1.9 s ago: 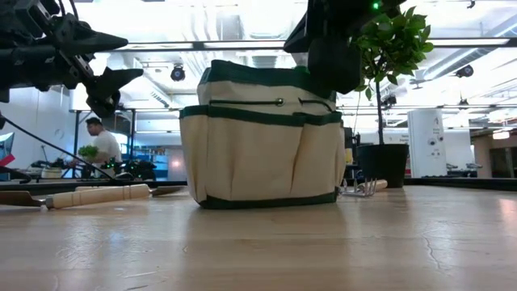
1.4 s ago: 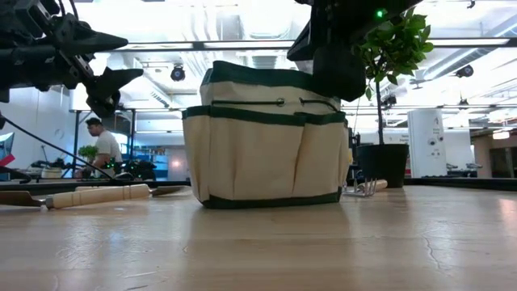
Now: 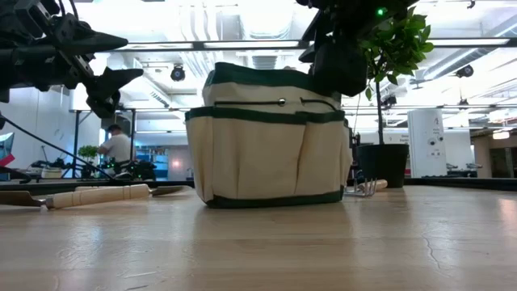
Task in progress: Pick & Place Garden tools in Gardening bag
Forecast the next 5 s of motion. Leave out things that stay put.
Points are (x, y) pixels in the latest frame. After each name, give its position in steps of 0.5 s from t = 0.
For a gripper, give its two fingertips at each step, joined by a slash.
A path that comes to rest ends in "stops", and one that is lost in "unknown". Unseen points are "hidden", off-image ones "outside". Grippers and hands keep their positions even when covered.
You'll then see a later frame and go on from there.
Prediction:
robot's right gripper: (304, 57)/(307, 39) (312, 41)/(316, 26) outside (370, 5)/(370, 8) (377, 66)/(375, 66) (373, 110)/(373, 109) (380, 137)/(377, 135) (378, 159)/(373, 155) (377, 175)/(365, 168) (374, 191)/(361, 183) (381, 194)/(372, 189)

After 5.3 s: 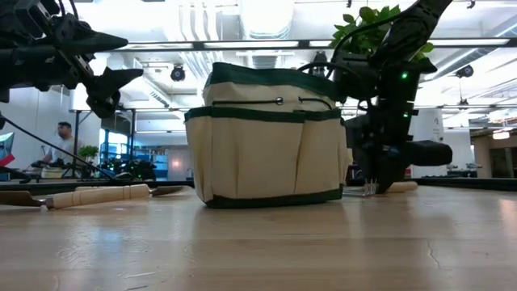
wooden-handled hand rake: (379, 188) (387, 188) (392, 188) (392, 173) (391, 154) (389, 135) (381, 110) (366, 85) (355, 49) (374, 2) hidden
robot's right gripper: (387, 195)/(380, 191) (396, 198)/(390, 195) (404, 195)/(401, 194) (403, 191)/(399, 190) (393, 170)/(391, 169) (387, 138)/(385, 138) (382, 113)/(381, 113) (364, 85)/(363, 86) (355, 48)/(352, 49) outside outside

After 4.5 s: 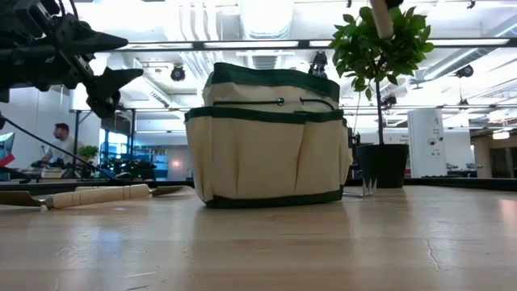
wooden-handled hand rake: (374, 2) hidden hidden hidden (377, 1) (353, 6) (330, 11) (324, 25) (318, 39) (311, 65) (307, 87)
robot's right gripper: outside outside outside outside outside outside (323, 0)/(322, 5) (320, 24)/(321, 28) (314, 33)/(315, 36) (302, 60)/(304, 62) (301, 99)/(303, 99)

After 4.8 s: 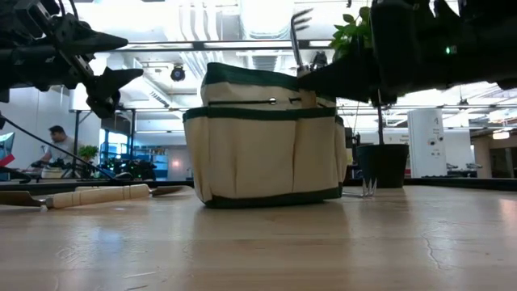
wooden-handled hand rake: (306, 84) (308, 92) (309, 101) (312, 107) (324, 106) (342, 110) (354, 113) stops
robot's right gripper: (301, 87)/(303, 88) (304, 117)/(305, 117) (304, 118)/(305, 119) (304, 119)/(307, 119) (321, 118)/(323, 118) (364, 76)/(358, 82) (406, 103)/(399, 104) (389, 122)/(394, 124) (384, 131)/(388, 132) (354, 104)/(357, 106) (356, 99)/(356, 100)

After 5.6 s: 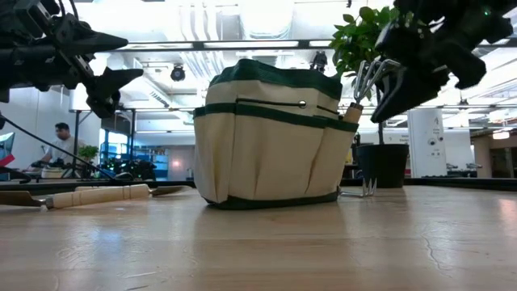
wooden-handled hand rake: (343, 191) (343, 191) (343, 191) (343, 191) (342, 191) (342, 191) (346, 190) (356, 183) (361, 167) (367, 150) (367, 142)
robot's right gripper: (377, 121)/(374, 121) (390, 147)/(381, 145) (384, 172)/(371, 166) (385, 194)/(371, 187) (380, 192)/(370, 187) (377, 190)/(369, 186) (379, 191)/(374, 189) (385, 192)/(385, 192) (394, 178)/(394, 178) (396, 147)/(396, 147) (395, 138)/(395, 138)

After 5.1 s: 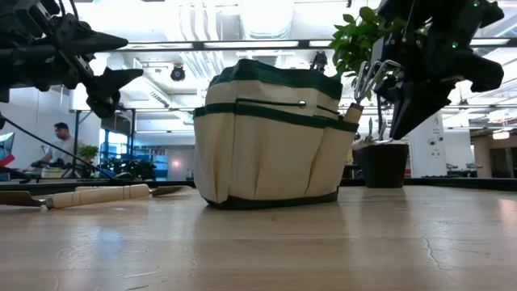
wooden-handled hand rake: (367, 141) (369, 113) (370, 53) (378, 6) (371, 6) (364, 5) (371, 19) (380, 39) (372, 50) (364, 61) (359, 63)
robot's right gripper: (395, 137)/(395, 137) (399, 106)/(399, 106) (424, 7)/(424, 7) outside outside outside outside outside outside (404, 14)/(404, 14) (396, 16)/(396, 17)

